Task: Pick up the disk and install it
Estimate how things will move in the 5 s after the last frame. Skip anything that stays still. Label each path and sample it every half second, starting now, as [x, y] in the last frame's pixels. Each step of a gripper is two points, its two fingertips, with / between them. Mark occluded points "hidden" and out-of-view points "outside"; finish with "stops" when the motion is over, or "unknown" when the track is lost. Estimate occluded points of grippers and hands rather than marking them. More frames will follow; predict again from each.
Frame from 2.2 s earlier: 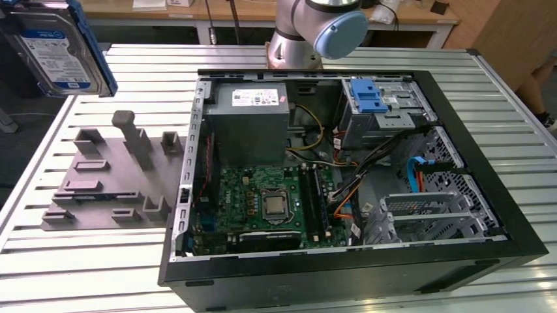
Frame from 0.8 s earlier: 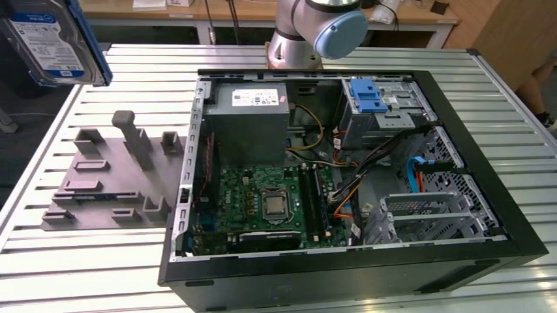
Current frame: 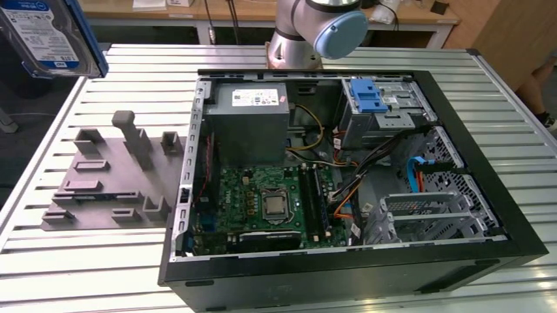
hard disk in blue caddy: [43, 23] [43, 23] [40, 25] [38, 27] [35, 28] [32, 28] [29, 29] [26, 29] stops

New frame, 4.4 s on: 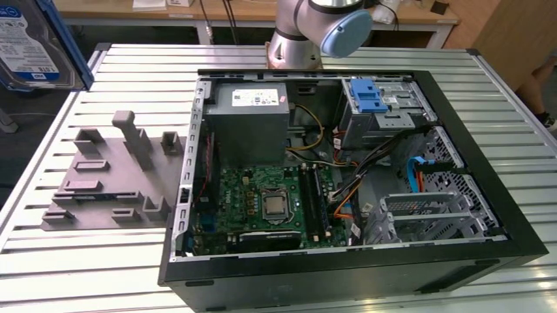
hard disk in blue caddy: [23, 33] [23, 33] [24, 33] [27, 33] [29, 33] [32, 33] [35, 33] [38, 33] [41, 33] [44, 33] [47, 33]
gripper: outside outside outside outside outside outside outside outside [4, 1]/outside [8, 1]/outside [12, 1]/outside

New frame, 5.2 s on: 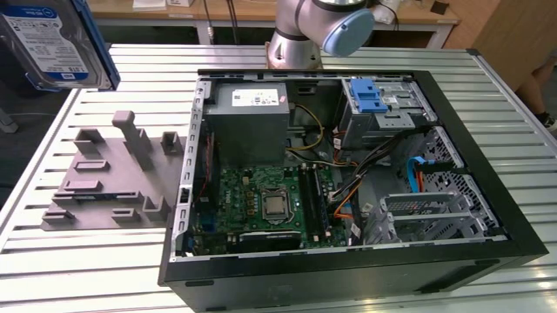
hard disk in blue caddy: [49, 33] [53, 34] [57, 34] [61, 34] [67, 34] [72, 34] [77, 35] [80, 37] [82, 40] stops
gripper: [14, 1]/[1, 12] [19, 1]/[7, 12] [24, 1]/[12, 12] [29, 1]/[17, 12] [35, 1]/[23, 12] [41, 1]/[29, 12] [47, 2]/[35, 13] [49, 4]/[38, 15] [51, 6]/[40, 17] stops

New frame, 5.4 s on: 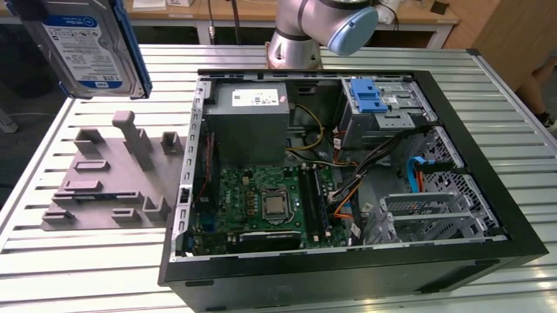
hard disk in blue caddy: [84, 43] [86, 43] [91, 43] [100, 44] [109, 46] [118, 46] [125, 46] [133, 46] [138, 46] [144, 47] [149, 47]
gripper: [52, 9]/[41, 21] [54, 9]/[43, 21] [61, 9]/[50, 21] [70, 11]/[60, 22] [79, 12]/[69, 24] [89, 12]/[79, 24] [97, 13]/[89, 25] [104, 13]/[96, 25] [110, 14]/[102, 25] [116, 14]/[108, 26] [122, 14]/[114, 26]

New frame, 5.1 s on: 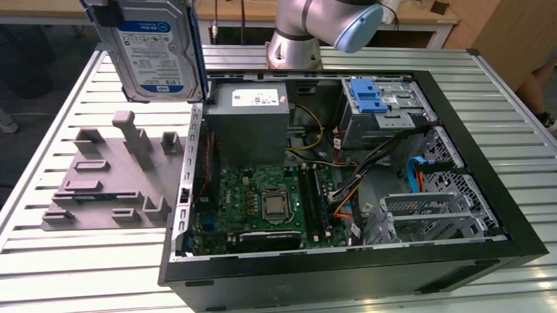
hard disk in blue caddy: [151, 47] [156, 47] [161, 48] [165, 48] [170, 48] [175, 48] [179, 48] [183, 48] [187, 48] [191, 48] [194, 48]
gripper: [123, 14]/[115, 26] [128, 15]/[121, 26] [134, 15]/[127, 26] [139, 15]/[132, 27] [144, 15]/[138, 27] [149, 15]/[143, 27] [154, 15]/[148, 27] [160, 16]/[154, 27] [165, 16]/[159, 28] [169, 16]/[164, 28] [170, 16]/[165, 28]

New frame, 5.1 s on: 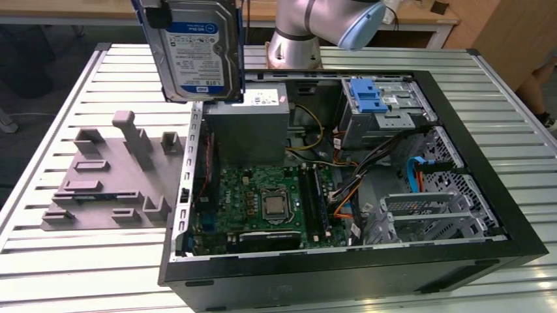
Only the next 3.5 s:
hard disk in blue caddy: [195, 48] [196, 48] [197, 48] [199, 48] [200, 49] [202, 51] [203, 54] [205, 56]
gripper: [170, 16]/[165, 28] [170, 16]/[165, 28] [170, 16]/[165, 28] [170, 16]/[165, 28] [174, 16]/[169, 28] [178, 16]/[173, 28] [180, 18]/[175, 29] [180, 24]/[175, 36]

